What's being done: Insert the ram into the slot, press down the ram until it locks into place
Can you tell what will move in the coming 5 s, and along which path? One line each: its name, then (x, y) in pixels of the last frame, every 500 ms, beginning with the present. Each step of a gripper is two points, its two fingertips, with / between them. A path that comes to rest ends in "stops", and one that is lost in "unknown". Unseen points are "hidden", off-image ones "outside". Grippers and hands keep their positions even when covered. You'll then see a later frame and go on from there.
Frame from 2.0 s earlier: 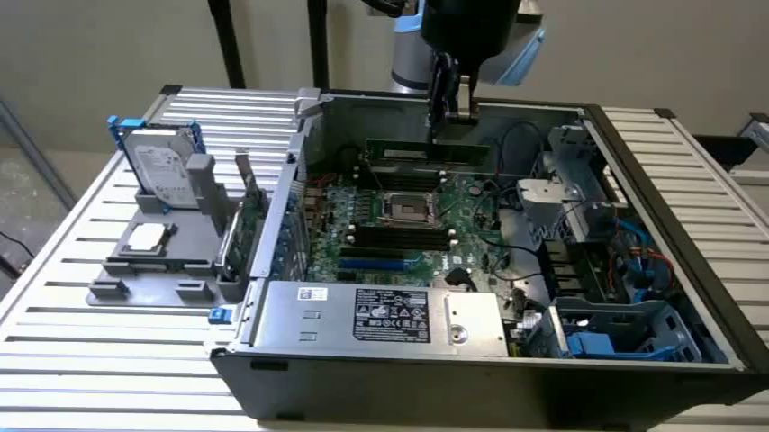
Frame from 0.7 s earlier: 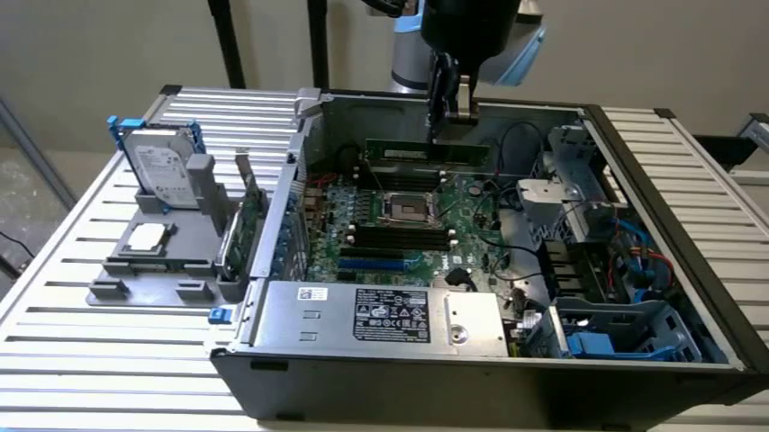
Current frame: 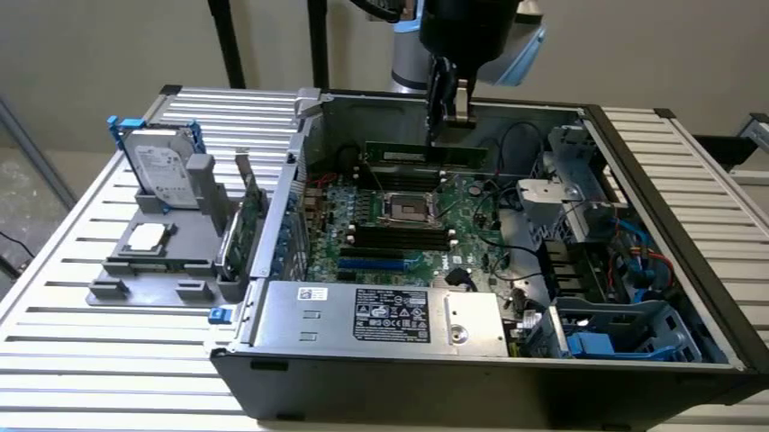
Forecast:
green RAM stick: (425, 155) (422, 156) (419, 159) (417, 163) (416, 167) (414, 171) (413, 176) (413, 181) (412, 186) (412, 192) (411, 198)
gripper: (436, 148)/(437, 149) (432, 151)/(433, 153) (428, 152)/(428, 154) (425, 154)/(425, 156) (423, 158)/(424, 160) (422, 164)/(423, 165) (422, 169)/(422, 171) (421, 175)/(421, 176) (420, 180)/(420, 182) (419, 185)/(420, 187) (419, 190)/(419, 192)

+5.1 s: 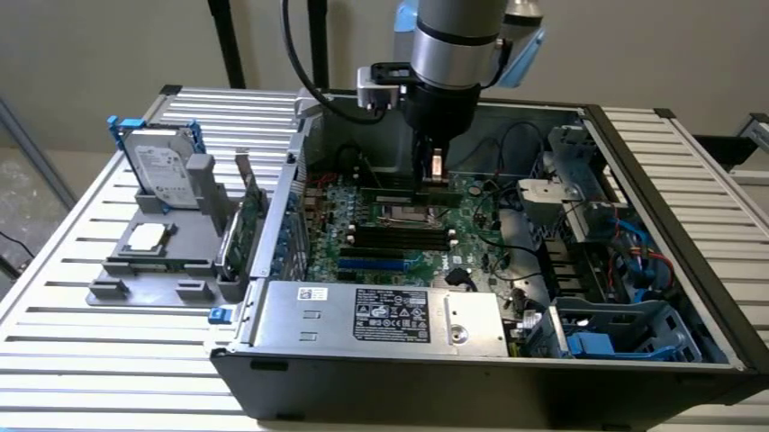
green RAM stick: (411, 199) (410, 206) (409, 213) (408, 220) (407, 225) (406, 228) stops
gripper: (419, 191)/(419, 193) (418, 197)/(418, 199) (417, 204)/(417, 206) (416, 210)/(416, 212) (414, 216)/(415, 218) (412, 220)/(412, 222) stops

